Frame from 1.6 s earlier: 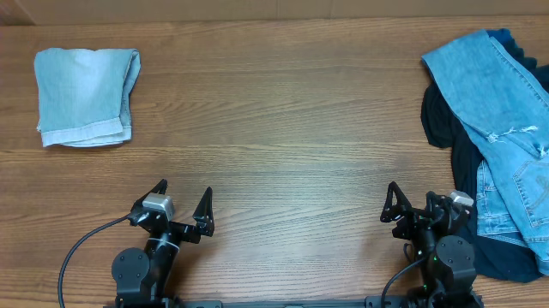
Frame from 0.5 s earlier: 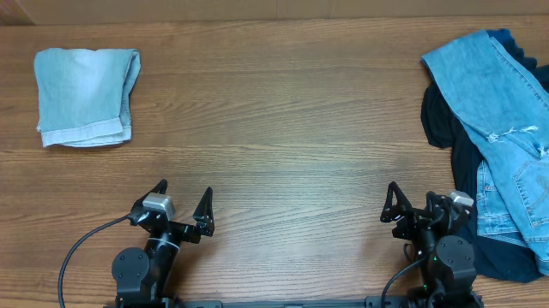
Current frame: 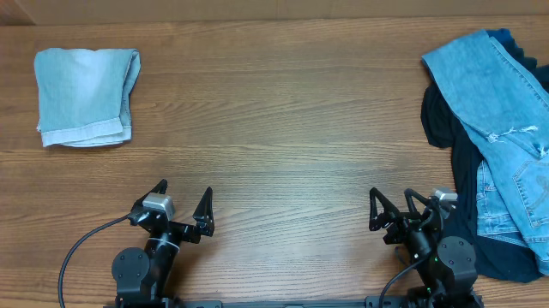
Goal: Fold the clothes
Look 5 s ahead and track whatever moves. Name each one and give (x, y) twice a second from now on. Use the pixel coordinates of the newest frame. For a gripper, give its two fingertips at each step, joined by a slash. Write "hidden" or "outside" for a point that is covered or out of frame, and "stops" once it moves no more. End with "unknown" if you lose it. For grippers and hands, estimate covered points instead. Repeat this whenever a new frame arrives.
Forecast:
blue denim jeans with frayed hems: (508, 135) (508, 135) (508, 135) (508, 130) (509, 104) (509, 77) (494, 56) (414, 54) (345, 88) (278, 133) (278, 133)
pile of black and navy clothes: (491, 156) (491, 156) (491, 156) (491, 155) (493, 150) (496, 146) stops
robot's right gripper: (372, 189)/(405, 191) (394, 122)/(436, 136) outside outside outside outside outside outside (355, 9)/(357, 8) (386, 39)/(436, 50) (372, 118)/(392, 136)

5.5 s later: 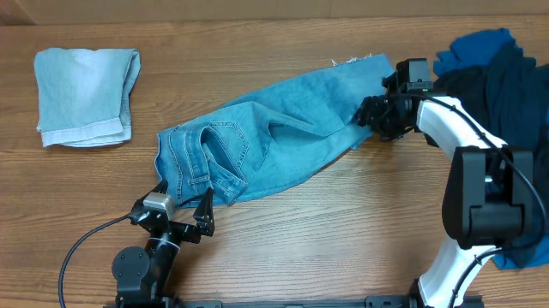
blue denim jeans with frayed hems: (278, 133) (325, 140) (353, 144) (353, 144) (353, 144) (350, 145) (307, 150) (297, 151) (294, 152) stops
robot's left gripper: (168, 181)/(210, 189) (168, 181)/(210, 189) (168, 181)/(210, 189) (179, 176)/(220, 192) (263, 128)/(295, 159) (246, 141)/(254, 146) (156, 151)/(157, 151) (129, 119)/(134, 117) (197, 184)/(197, 184) (156, 184)/(156, 184) (167, 156)/(167, 156)
robot's right gripper: (355, 119)/(374, 128) (410, 95)/(411, 95) (409, 76)/(462, 86) (405, 134)/(457, 145) (448, 117)/(495, 143) (445, 118)/(492, 143) (441, 117)/(487, 141) (438, 112)/(483, 136) (454, 120)/(454, 120) (440, 116)/(440, 116) (407, 91)/(421, 104)

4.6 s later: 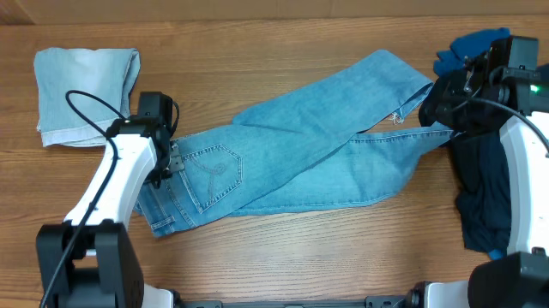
blue denim jeans with frayed hems: (290, 152) (290, 152) (294, 153) (301, 155) (329, 165) (304, 162) (276, 165) (277, 167) (276, 169) (275, 170) (273, 172)
robot's left gripper: (159, 177)/(159, 177) (167, 155)/(167, 155) (167, 154)/(167, 154) (171, 160)/(171, 160) (194, 187)/(194, 187) (182, 157)/(182, 157) (141, 162)/(141, 162) (142, 162)/(142, 162) (144, 164)/(144, 164) stops
robot's right gripper: (434, 113)/(434, 113) (403, 96)/(418, 113) (397, 70)/(397, 70) (425, 69)/(425, 69) (446, 103)/(446, 103) (430, 98)/(430, 98) (394, 147)/(394, 148) (407, 127)/(407, 127) (409, 144)/(409, 145) (431, 144)/(477, 168) (418, 176)/(437, 190)

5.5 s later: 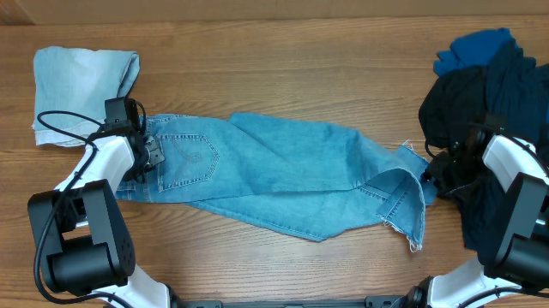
blue denim jeans with frayed hems: (271, 173) (275, 171) (278, 170) (278, 170) (278, 170) (275, 151) (270, 120) (283, 112) stops
robot's left gripper: (145, 165)/(145, 165) (146, 165)/(146, 165) (146, 165)/(146, 165) (146, 165)/(146, 165) (147, 165)/(147, 165) (148, 165)/(148, 165) (177, 154)/(177, 154) (175, 154)/(175, 154) stops
robot's right gripper: (422, 182)/(439, 197) (445, 178)/(445, 178) (442, 195)/(480, 219) (463, 127)/(511, 151) (406, 194)/(406, 194) (379, 217)/(379, 217) (370, 111)/(370, 111) (414, 98)/(415, 98) (456, 127)/(456, 127) (485, 137)/(485, 137) (405, 108)/(431, 107)

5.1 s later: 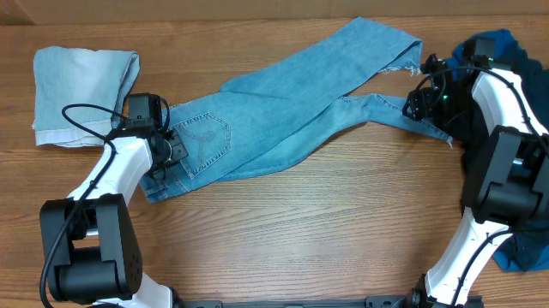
blue denim jeans with frayed hems: (283, 112) (283, 112) (291, 109) (283, 111) (275, 115) (269, 120) (270, 121) (271, 122) stops
robot's left gripper: (172, 156)/(172, 156) (172, 161)/(172, 161) (177, 148)/(177, 148) (210, 173)/(210, 173) (183, 161)/(183, 161) (157, 164)/(157, 164) stops
robot's right gripper: (404, 112)/(430, 110) (417, 120)/(417, 120) (456, 67)/(456, 67) (437, 83)/(438, 83) (422, 111)/(422, 111) (415, 131)/(415, 131) (401, 137)/(402, 137) (414, 153)/(414, 153) (415, 97)/(434, 110) (469, 110)/(506, 121) (441, 130)/(460, 132)

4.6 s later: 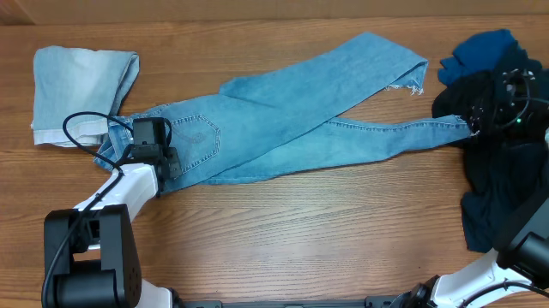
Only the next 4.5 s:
robot's right gripper: (462, 111)/(498, 117) (443, 134)/(454, 135) (439, 100)/(439, 100) (442, 149)/(442, 149) (431, 155)/(431, 155) (414, 144)/(414, 144) (454, 76)/(477, 110) (460, 127)/(460, 127) (486, 158)/(486, 158) (452, 120)/(477, 126)

